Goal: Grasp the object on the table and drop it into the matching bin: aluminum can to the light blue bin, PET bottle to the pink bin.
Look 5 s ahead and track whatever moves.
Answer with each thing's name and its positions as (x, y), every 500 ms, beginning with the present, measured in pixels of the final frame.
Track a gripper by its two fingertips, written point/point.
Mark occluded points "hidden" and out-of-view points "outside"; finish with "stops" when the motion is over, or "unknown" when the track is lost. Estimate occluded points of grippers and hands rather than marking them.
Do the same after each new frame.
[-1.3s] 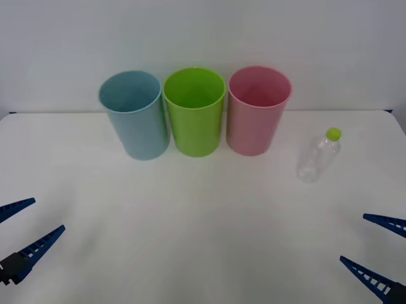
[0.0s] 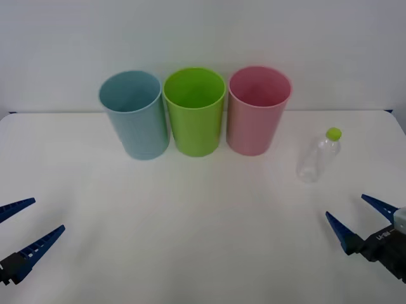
clear plastic bottle with green cap: (318, 157) (318, 157) (318, 157) (318, 157) (318, 157) (318, 157) (318, 157) (316, 155) (316, 152) (331, 143) (346, 130)
robot's right gripper: (330, 212)/(363, 197) (325, 203)/(359, 192) (318, 190)/(354, 182) (306, 173)/(340, 167) (295, 163)/(329, 159) (293, 158)/(326, 155) (293, 159)/(326, 156) (304, 156)/(312, 155) (303, 154)/(304, 153) (311, 155)/(312, 155) (327, 135)/(328, 135)

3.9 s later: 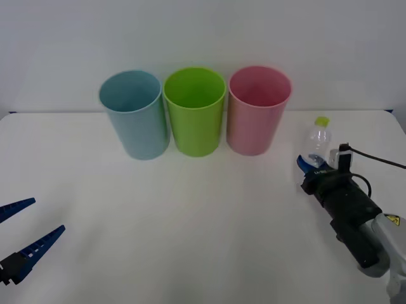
clear plastic bottle with green cap: (313, 153) (329, 144) (345, 136) (352, 93) (353, 55) (324, 53) (295, 51) (270, 54) (260, 79) (251, 103) (249, 108)
robot's right gripper: (304, 154)/(305, 154) (309, 155)/(310, 154) (324, 139)/(325, 138) (342, 103)/(344, 102) (324, 55)/(325, 54) (286, 31)/(287, 31) (268, 43)/(269, 43) (260, 55)/(261, 55) (251, 58)/(268, 52) (241, 61)/(275, 49) (241, 49)/(276, 37)

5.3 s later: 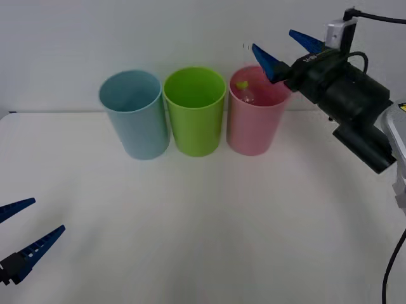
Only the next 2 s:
robot's right gripper: (256, 44)/(290, 31) (307, 103)/(337, 81) (328, 171)/(354, 146) (323, 205)/(346, 172) (326, 225)/(344, 187)

